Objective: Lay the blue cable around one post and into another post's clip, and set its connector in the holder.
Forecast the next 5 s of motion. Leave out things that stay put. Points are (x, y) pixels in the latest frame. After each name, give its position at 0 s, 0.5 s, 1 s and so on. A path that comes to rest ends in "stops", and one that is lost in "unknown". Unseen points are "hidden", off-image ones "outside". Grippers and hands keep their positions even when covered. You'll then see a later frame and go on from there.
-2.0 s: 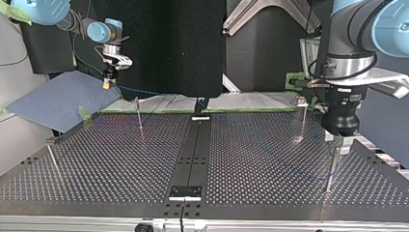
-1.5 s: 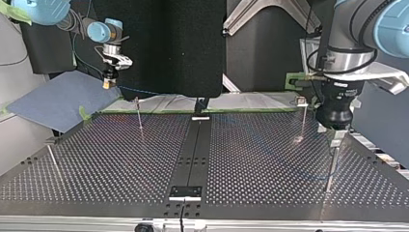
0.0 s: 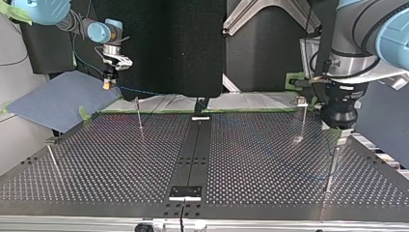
robot's left gripper: (334, 134) (338, 130) (339, 129) (350, 117) (360, 114) (360, 114) (359, 115) (341, 112) (307, 106) (272, 94) (249, 78)

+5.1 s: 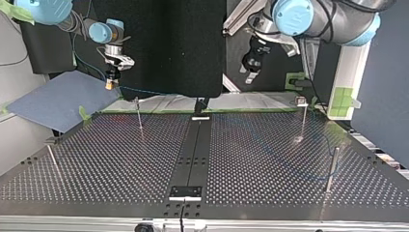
robot's left gripper: (246, 77) (225, 70) (216, 70) (210, 82) (211, 85) (205, 87) (203, 83) (199, 89) (198, 88) (199, 87) (197, 91)
robot's right gripper: (112, 85) (112, 85) (113, 79) (117, 78) (118, 79) (119, 79) (120, 80) stops

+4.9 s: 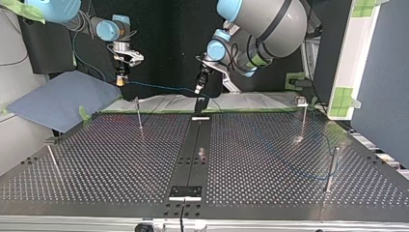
robot's left gripper: (197, 90) (198, 93) (199, 94) (199, 96) (195, 97) (195, 98) (194, 98) (192, 96) stops

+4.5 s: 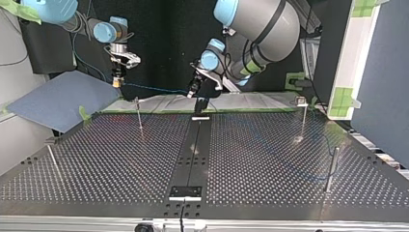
blue cable: (257, 133) (257, 133) (257, 133) (256, 133) (254, 133) (247, 132) (244, 131) (241, 130) (240, 128) stops
robot's left gripper: (190, 96) (189, 96) (189, 96) (189, 96) (182, 94) (167, 92) (166, 92) (157, 90) (158, 89) (157, 92) (155, 95)
robot's right gripper: (118, 83) (119, 83) (118, 83) (118, 83) (117, 83) (111, 83) (107, 86) (107, 86) (99, 85) (101, 91) (96, 92)

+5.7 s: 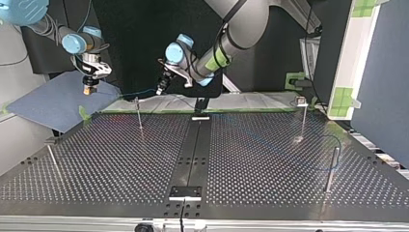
robot's left gripper: (159, 93) (157, 88) (149, 90) (150, 94) (152, 96) (155, 99) (157, 100) (158, 102) (161, 106) (161, 109) (162, 111)
robot's right gripper: (90, 90) (91, 90) (91, 91) (87, 91) (87, 92) (87, 93) (92, 96) (93, 97) (93, 97) (92, 98) (90, 100)

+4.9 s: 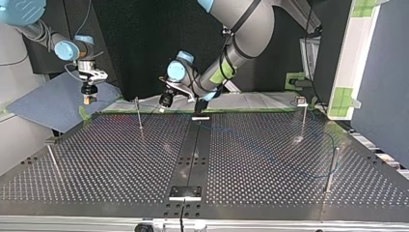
robot's left gripper: (162, 111) (161, 110) (157, 105) (149, 92) (141, 88) (140, 89) (140, 89) (146, 91) (146, 91) (148, 91) (142, 88)

